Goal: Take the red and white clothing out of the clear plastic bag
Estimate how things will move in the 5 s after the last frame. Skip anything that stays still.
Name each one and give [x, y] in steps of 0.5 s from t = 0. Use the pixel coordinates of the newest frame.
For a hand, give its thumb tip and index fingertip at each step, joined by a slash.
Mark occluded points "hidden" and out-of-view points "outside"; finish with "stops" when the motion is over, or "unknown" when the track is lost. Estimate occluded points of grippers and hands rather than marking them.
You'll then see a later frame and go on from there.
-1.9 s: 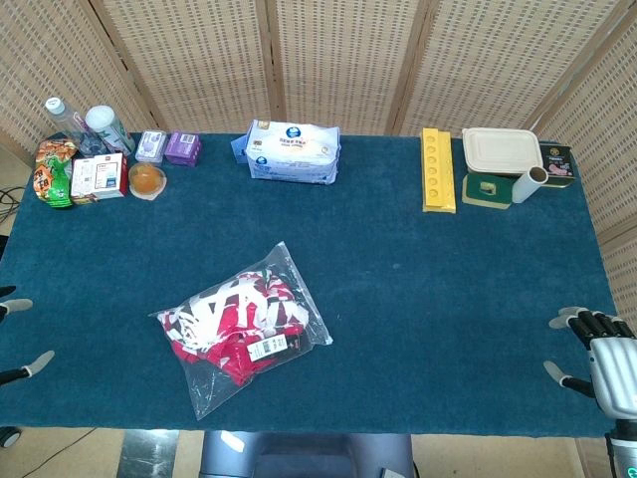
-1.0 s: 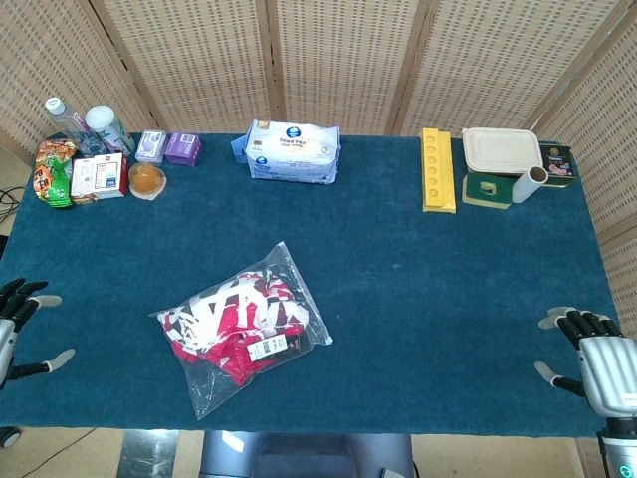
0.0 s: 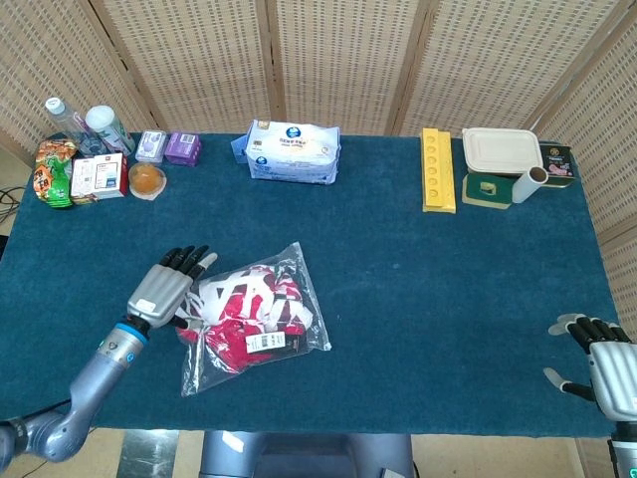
clear plastic bag: [250, 317] [255, 294] [256, 294] [257, 294] [255, 296] [259, 293] [275, 275] [287, 252] [288, 263] [290, 273] [311, 293]
red and white patterned clothing: [246, 315] [255, 292] [256, 292] [257, 292] [257, 294] [257, 294] [273, 279] [285, 257] [287, 267] [289, 276] [311, 295]
left robot hand: [201, 325]/[216, 255] [211, 278]/[234, 207] [213, 297]/[241, 228] [232, 302]/[275, 242] [243, 301]/[282, 257] [260, 292]/[274, 260] [271, 281]/[277, 250] [263, 271]/[270, 239] [259, 283]/[269, 250] [258, 293]/[268, 260] [279, 307]/[297, 277]
right robot hand: [544, 369]/[549, 332] [543, 368]/[548, 331] [543, 368]/[548, 330] [556, 370]/[563, 333] [561, 371]/[569, 334] [556, 371]/[564, 333] [549, 371]/[555, 332] [532, 362]/[536, 323] [524, 356]/[528, 317] [517, 350]/[519, 311] [478, 330]/[474, 292]

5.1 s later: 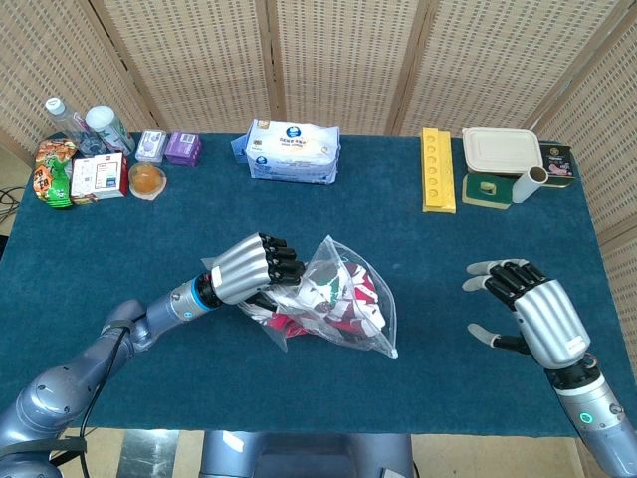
clear plastic bag: [316, 298] [338, 303] [349, 305] [354, 305] [358, 303] [364, 303] [368, 303] [369, 304] [370, 309] [367, 313] [363, 313]
red and white patterned clothing: [317, 300] [339, 306] [348, 308] [353, 307] [358, 306] [363, 307] [367, 307] [369, 307] [371, 313] [369, 315] [366, 315]
left robot hand: [285, 310]/[304, 281] [310, 315]/[329, 286] [320, 315]/[340, 288] [329, 315]/[349, 287] [337, 316]/[356, 288] [342, 318]/[361, 290] [346, 316]/[361, 288] [345, 314]/[359, 285] [333, 313]/[357, 278] [304, 308]/[349, 261] [259, 285]/[288, 238]
right robot hand: [469, 326]/[463, 288] [421, 342]/[411, 310] [410, 331]/[398, 296] [407, 329]/[393, 289] [401, 323]/[387, 282] [398, 316]/[383, 280] [395, 310]/[380, 278] [392, 308]/[377, 276] [391, 307]/[383, 276] stops

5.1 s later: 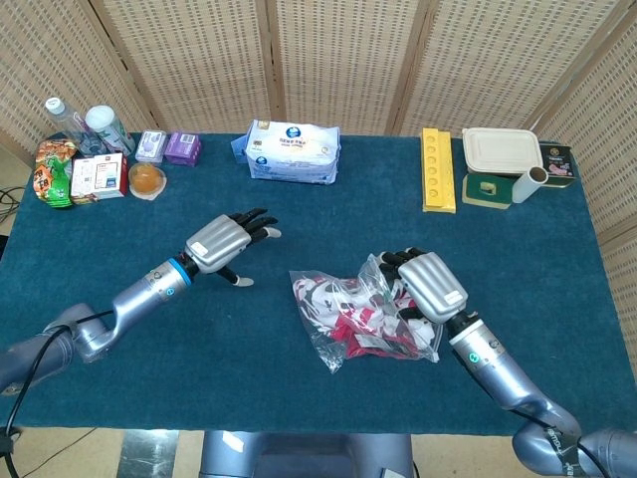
clear plastic bag: [362, 313] [363, 315] [367, 315] [369, 313] [360, 311] [317, 299] [274, 286] [243, 280] stops
red and white patterned clothing: [365, 315] [366, 316] [369, 316] [371, 314] [363, 311] [341, 298] [358, 291] [420, 299] [441, 296] [446, 292] [446, 292]
left robot hand: [253, 282]/[280, 235] [276, 286]/[296, 249] [298, 284]/[310, 264] [299, 278]/[304, 270] [290, 274]/[290, 267] [234, 262]/[230, 260] [180, 254]/[179, 245] [160, 254]/[162, 231] [145, 267]/[146, 196] [100, 295]/[81, 224] [47, 337]/[7, 270]
right robot hand: [389, 310]/[383, 279] [390, 312]/[384, 281] [394, 312]/[388, 282] [396, 313]/[390, 284] [392, 315]/[385, 285] [392, 315]/[386, 288] [414, 303]/[411, 282] [445, 288]/[445, 269] [470, 290]/[461, 227] [502, 305]/[497, 239] [526, 316]/[526, 261]

